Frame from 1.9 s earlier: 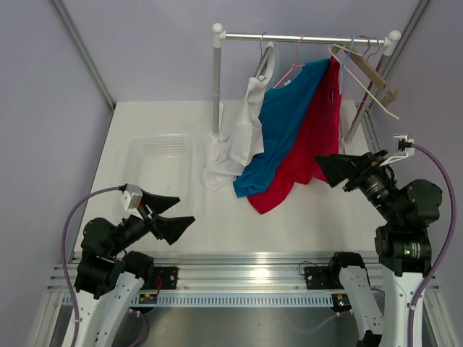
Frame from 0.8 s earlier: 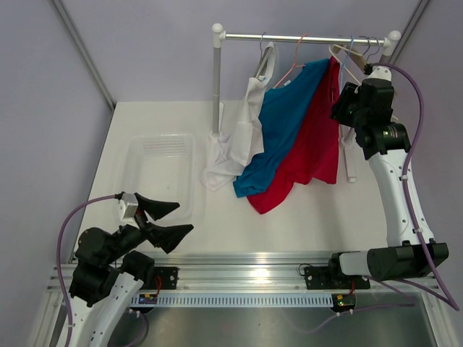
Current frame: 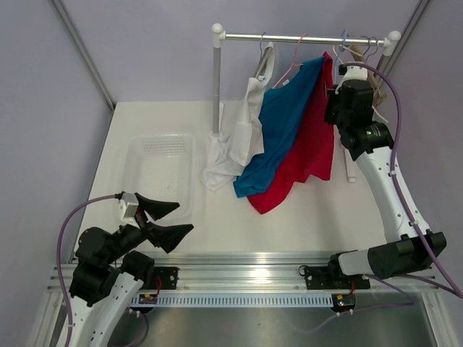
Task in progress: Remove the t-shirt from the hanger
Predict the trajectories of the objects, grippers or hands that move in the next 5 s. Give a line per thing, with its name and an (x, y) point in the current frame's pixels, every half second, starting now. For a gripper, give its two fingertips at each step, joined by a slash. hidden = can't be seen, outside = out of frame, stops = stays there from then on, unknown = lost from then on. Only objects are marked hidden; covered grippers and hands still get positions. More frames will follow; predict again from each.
red t-shirt: (302, 145) (302, 150) (301, 144) (303, 149) (291, 170) (280, 189) (263, 191) (266, 196) (253, 189) (240, 191) (237, 190)
light blue hanger: (333, 80) (332, 90) (331, 82) (333, 93) (307, 139) (286, 166) (258, 177) (256, 172) (238, 182) (213, 181) (206, 179)
robot's left gripper: (179, 204)/(192, 224) (179, 203)/(193, 223) (180, 203)/(193, 222) (180, 203)/(194, 222) (187, 190)/(200, 201) (242, 184)/(251, 196) (251, 165)/(265, 170) (247, 164)/(260, 167) (246, 169)/(249, 170) (213, 173)/(214, 173) (207, 167)/(208, 167)
robot's right gripper: (331, 107)/(331, 107) (329, 119)/(329, 119) (330, 104)/(330, 104) (331, 121)/(331, 121) (308, 165)/(308, 165) (289, 194)/(289, 194) (262, 210)/(262, 210) (269, 205)/(269, 205) (252, 213)/(252, 213) (230, 238)/(254, 218) (201, 271)/(221, 246)

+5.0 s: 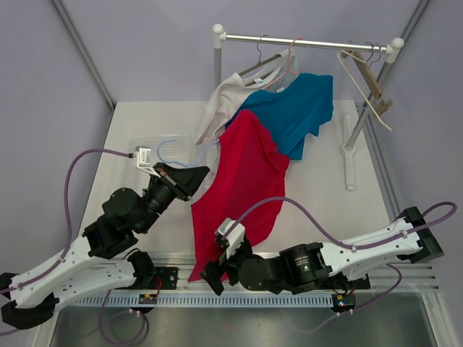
red t-shirt: (237, 189) (234, 188) (218, 172) (218, 167) (223, 177) (226, 191) (225, 187) (228, 177) (229, 178) (230, 179) (239, 173)
light blue hanger: (205, 179) (200, 174) (179, 160) (177, 165) (183, 184) (193, 201) (194, 191) (197, 184) (192, 184) (192, 183) (210, 178)
robot's left gripper: (207, 167)/(207, 167) (199, 162)/(199, 162) (174, 146)/(174, 146) (185, 150)/(185, 150) (184, 168)/(184, 168) (195, 184)/(195, 184) (193, 175)/(194, 175) (199, 165)/(200, 165) (194, 167)/(194, 167) (195, 170)/(196, 171) (184, 170)/(193, 177)
robot's right gripper: (200, 272)/(220, 247) (206, 268)/(206, 268) (219, 277)/(219, 277) (211, 262)/(211, 262) (220, 247)/(241, 227) (210, 223)/(233, 202) (207, 251)/(226, 227) (183, 245)/(201, 226) (174, 232)/(188, 216) (167, 228)/(170, 225) (183, 224)/(183, 224)

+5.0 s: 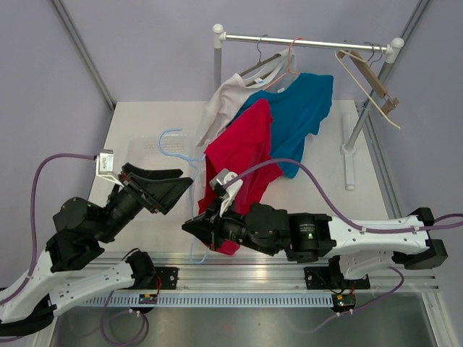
red t-shirt: (240, 173) (255, 171) (253, 165) (245, 169) (174, 161) (150, 108) (120, 131) (133, 125) (143, 155) (157, 175) (163, 181)
light blue hanger: (211, 177) (237, 166) (238, 171) (242, 190) (242, 220) (302, 198) (305, 177) (292, 176) (294, 175) (305, 153) (268, 142)
robot's left gripper: (182, 171)/(192, 178) (199, 187)/(210, 203) (244, 183)/(256, 203) (231, 154)/(231, 154) (142, 104)/(143, 104) (117, 41)/(118, 41) (67, 36)/(68, 36) (99, 66)/(100, 65) (116, 109)/(116, 108) (126, 151)/(144, 137) (140, 147)/(159, 141)
robot's right gripper: (184, 223)/(184, 223) (204, 218)/(204, 218) (208, 231)/(208, 231) (223, 263)/(223, 263) (253, 304)/(253, 304) (280, 312)/(280, 312) (269, 259)/(269, 259) (239, 255)/(239, 255) (239, 243)/(239, 243) (248, 212)/(248, 212) (223, 192)/(223, 192)

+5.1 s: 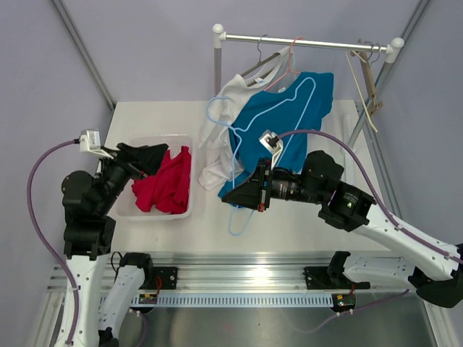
light blue hanger: (260, 142) (248, 164) (249, 170) (246, 163) (235, 152) (231, 145) (227, 143) (238, 146) (266, 143) (302, 140) (313, 127)
robot's left gripper: (149, 146)/(166, 144) (215, 164)/(222, 174) (239, 161)/(242, 163) (237, 155)/(238, 156) (229, 150)/(230, 150) (222, 148)/(223, 148) (218, 147)/(219, 146) (218, 151)/(237, 156) (180, 163)/(195, 175) (176, 175)/(194, 185) (197, 172)/(218, 182)
robot's right gripper: (223, 197)/(223, 197) (220, 215)/(220, 215) (219, 226)/(219, 226) (232, 230)/(239, 220) (220, 230)/(238, 216) (219, 212)/(236, 204) (230, 205)/(230, 205) (255, 210)/(255, 210) (274, 205)/(274, 205) (296, 203)/(296, 203) (307, 176)/(307, 176)

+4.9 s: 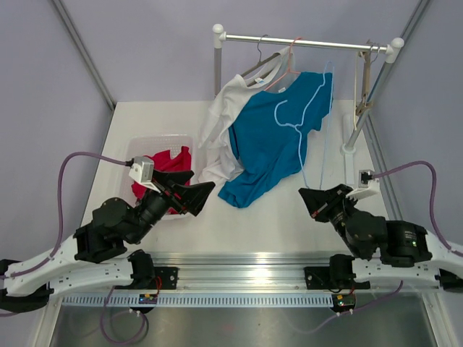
light blue hanger: (313, 132) (317, 106) (324, 82) (334, 79) (330, 78) (333, 78) (342, 76) (337, 76) (335, 81) (336, 82) (339, 80)
robot's left gripper: (194, 172)/(214, 183) (195, 171)/(216, 181) (187, 176)/(208, 187) (171, 183)/(192, 193) (168, 186)/(191, 195) (169, 186)/(191, 195) (175, 189)/(195, 198) (177, 189)/(196, 198) (179, 189)/(199, 198) (175, 186)/(196, 196) (162, 179)/(185, 190)
robot's right gripper: (301, 189)/(301, 189) (303, 155)/(303, 155) (308, 125)/(308, 125) (316, 122)/(316, 122) (313, 118)/(313, 118) (316, 113)/(316, 113) (317, 111)/(317, 111) (314, 108)/(314, 108) (315, 105)/(312, 118) (331, 126)/(340, 137) (288, 98)/(294, 103)

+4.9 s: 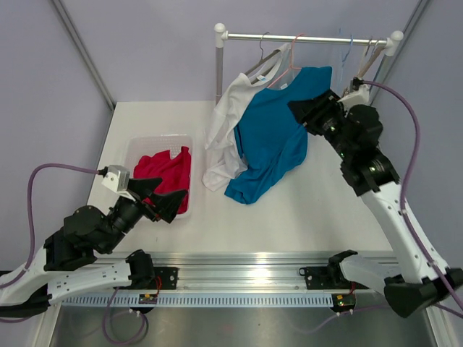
light blue hanger: (339, 80) (338, 81) (336, 82) (329, 87) (329, 87) (331, 87) stops
teal t-shirt: (276, 131) (276, 131) (281, 128) (284, 127) (288, 137) (282, 166) (273, 185) (268, 194) (262, 191) (259, 178) (248, 174)
pink hanger: (290, 76) (290, 76) (291, 72) (294, 71) (299, 83) (288, 131) (273, 162) (264, 172) (250, 165) (243, 149) (226, 138)
robot's left gripper: (162, 179)/(185, 190) (165, 182)/(189, 194) (170, 182)/(194, 195) (181, 184)/(206, 198) (192, 186)/(214, 202) (219, 171)/(240, 186) (253, 157)/(277, 168) (261, 155)/(261, 155) (245, 151)/(246, 151) (238, 131)/(239, 131) (219, 114)/(220, 115)
robot's right gripper: (291, 103)/(298, 108) (275, 82)/(282, 88) (274, 80)/(274, 81) (277, 79)/(277, 79) (286, 94)/(286, 94) (280, 143)/(280, 143) (266, 178)/(266, 178) (258, 189)/(258, 189) (251, 211)/(263, 202) (233, 254)/(246, 238) (237, 266)/(237, 266)

